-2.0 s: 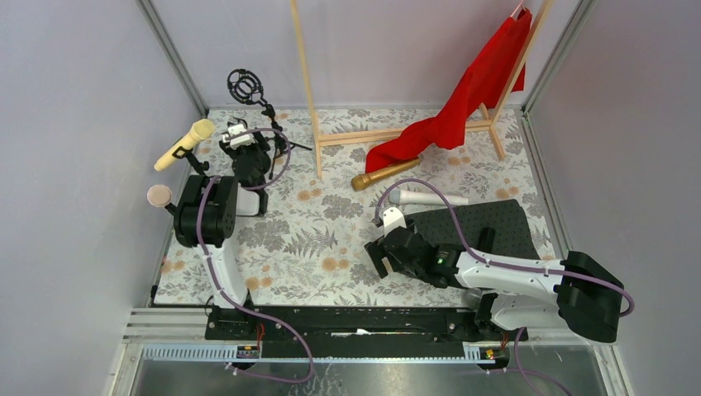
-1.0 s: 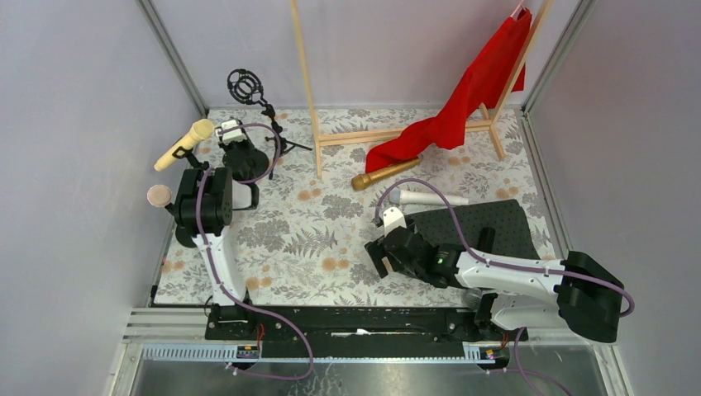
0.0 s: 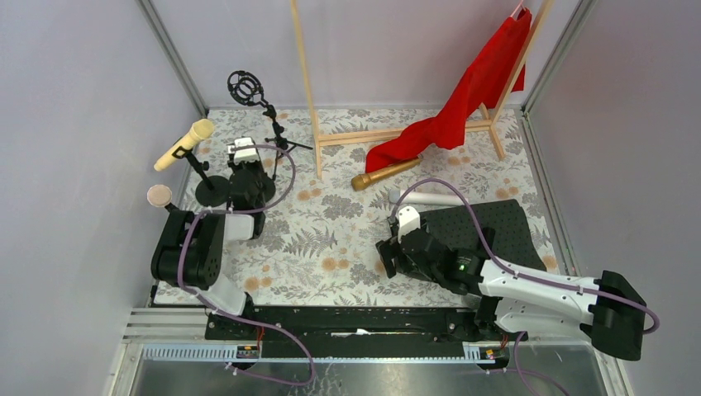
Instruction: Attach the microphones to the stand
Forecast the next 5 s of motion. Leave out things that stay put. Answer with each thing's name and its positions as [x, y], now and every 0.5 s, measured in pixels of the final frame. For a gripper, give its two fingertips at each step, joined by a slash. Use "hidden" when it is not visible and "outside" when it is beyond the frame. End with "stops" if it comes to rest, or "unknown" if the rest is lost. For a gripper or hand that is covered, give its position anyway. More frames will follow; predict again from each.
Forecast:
gold microphone: [384, 174] [384, 174] [384, 174] [384, 174] [384, 174] [384, 174] [384, 174] [383, 174] [379, 176] [383, 171] [392, 160]
black round-base microphone stand: [255, 180] [283, 203] [310, 225] [324, 238] [325, 241] [325, 243] stops
robot's left gripper: [245, 151]/[252, 150] [276, 167]/[283, 167] [319, 203]/[325, 206] [335, 213]/[340, 217] [334, 219]/[339, 225] [334, 222]/[339, 227] [334, 221]/[338, 226] [331, 217]/[338, 224] [329, 216]/[338, 225] stops
robot's right gripper: [382, 257]/[409, 241] [388, 240]/[417, 228] [388, 208]/[415, 195] [388, 210]/[408, 189] [379, 193]/[382, 165] [375, 195]/[370, 169] [372, 196]/[366, 172] [369, 193]/[366, 180] [359, 190]/[357, 177] [349, 163]/[352, 149] [362, 137]/[374, 125]

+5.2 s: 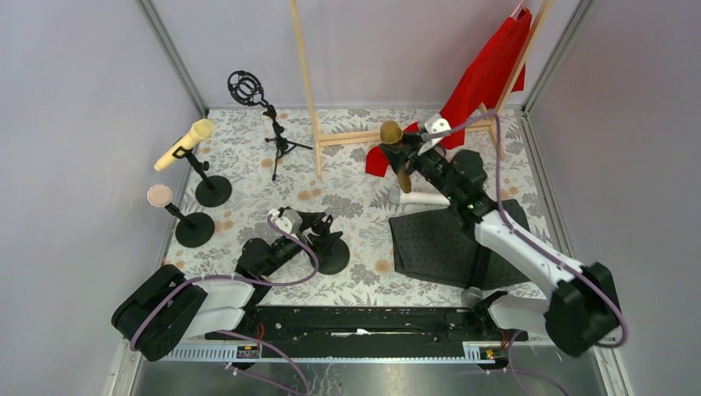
gold microphone: [396, 154] [416, 182] [423, 201] [425, 204] [420, 206] [406, 205] [398, 199] [394, 194] [399, 196] stops
black round-base microphone stand: [330, 245] [331, 239] [338, 230] stops
robot's left gripper: [327, 213]/[342, 230] [335, 221]/[339, 226] [347, 203]/[352, 208] [331, 204]/[350, 222] [320, 209]/[340, 230] [341, 227]/[351, 254] [367, 206]/[378, 242] [388, 213]/[394, 227] stops
robot's right gripper: [380, 144]/[394, 133] [403, 172]/[416, 162] [409, 189]/[422, 179] [412, 192]/[425, 182] [410, 189]/[422, 181] [393, 199]/[399, 186] [387, 187]/[390, 173] [392, 188]/[393, 172] [393, 192]/[396, 173] [385, 202]/[391, 181] [384, 201]/[389, 183]

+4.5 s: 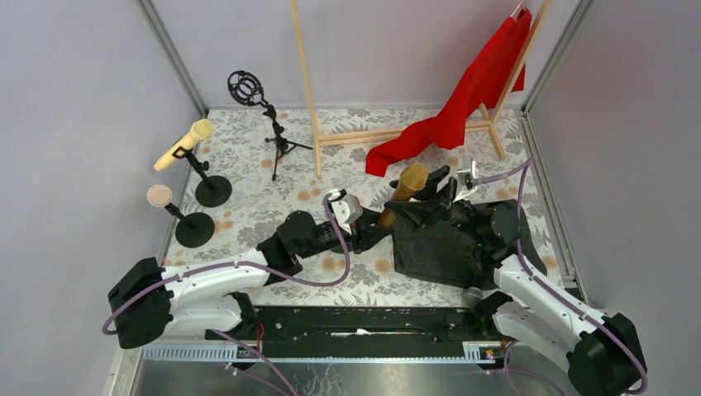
gold microphone: [401, 198] [401, 196] [401, 198] [401, 200] [402, 202] [404, 205] [407, 210] stops
robot's left gripper: [390, 218]/[395, 227] [389, 216]/[394, 226] [387, 217]/[393, 228] [361, 236]/[373, 264] [333, 228]/[352, 249] [322, 213]/[338, 233] [333, 198]/[342, 222] [341, 199]/[344, 222] [347, 212]/[347, 215] [343, 211]/[345, 216] [345, 209]/[349, 212]
robot's right gripper: [385, 202]/[390, 182] [385, 201]/[389, 183] [386, 197]/[389, 186] [388, 198]/[392, 187] [389, 200]/[393, 189] [391, 205]/[395, 194] [393, 209]/[398, 198] stops

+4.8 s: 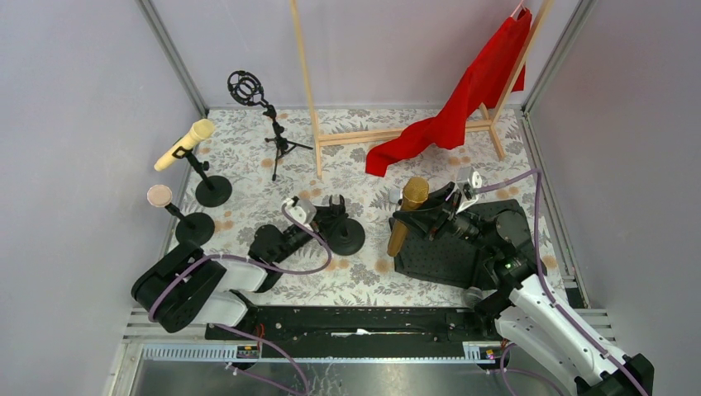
gold microphone: [407, 213] [408, 214] [409, 214] [409, 214] [409, 214] [409, 214] [409, 213] [408, 201] [388, 192] [362, 200] [352, 202]
black round-base microphone stand: [344, 228] [343, 226] [343, 225] [343, 225] [343, 225] [343, 225] [345, 229] [351, 235] [356, 242] [352, 246] [351, 248]
robot's left gripper: [344, 208]/[348, 212] [337, 199]/[355, 213] [341, 201]/[356, 220] [350, 204]/[357, 219] [349, 203]/[356, 217] [348, 206]/[354, 217] [349, 208]/[353, 214] [353, 208]/[356, 214] [359, 215]/[362, 219] [354, 217]/[357, 222] [353, 219]/[356, 224]
robot's right gripper: [394, 212]/[398, 201] [394, 212]/[399, 202] [395, 213]/[400, 202] [395, 213]/[400, 202] [395, 213]/[400, 202] [394, 213]/[400, 202] [394, 213]/[400, 202] [393, 206]/[398, 193] [371, 194]/[377, 178] [345, 204]/[349, 187] [335, 207]/[339, 190]

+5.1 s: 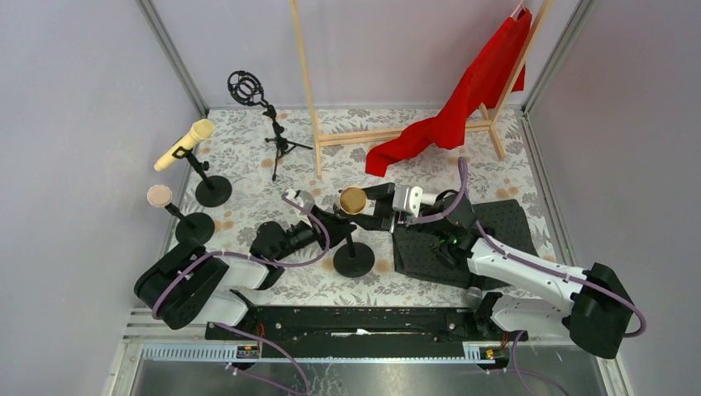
gold microphone: [350, 202] [357, 213] [357, 220] [352, 217] [347, 212] [341, 210] [336, 208] stops
robot's right gripper: [335, 209]/[339, 192] [340, 218]/[344, 201] [343, 223]/[347, 207] [337, 223]/[341, 207] [334, 217]/[340, 202] [329, 216]/[334, 201] stops

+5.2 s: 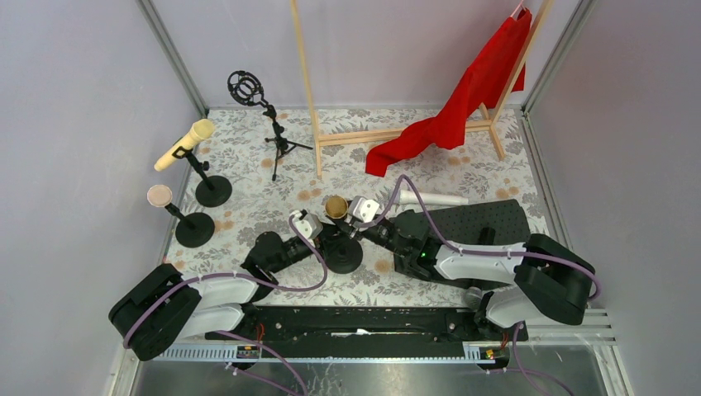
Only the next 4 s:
gold microphone: [336, 210] [338, 210] [319, 201] [266, 178] [225, 173] [210, 175] stops
black round-base microphone stand: [341, 246] [342, 246] [331, 238] [282, 219] [247, 213] [235, 213] stops
robot's left gripper: [346, 227]/[350, 234] [347, 228]/[351, 234] [334, 217]/[339, 222] [272, 191]/[280, 192] [231, 191]/[239, 189] [224, 193]/[236, 190] [215, 196]/[244, 186] [213, 203]/[240, 189] [230, 210]/[255, 196]
robot's right gripper: [328, 216]/[335, 203] [335, 230]/[344, 207] [362, 246]/[373, 221] [372, 256]/[382, 231] [370, 260]/[379, 235] [371, 260]/[380, 236] [372, 262]/[381, 237] [373, 260]/[382, 235] [374, 257]/[384, 233]

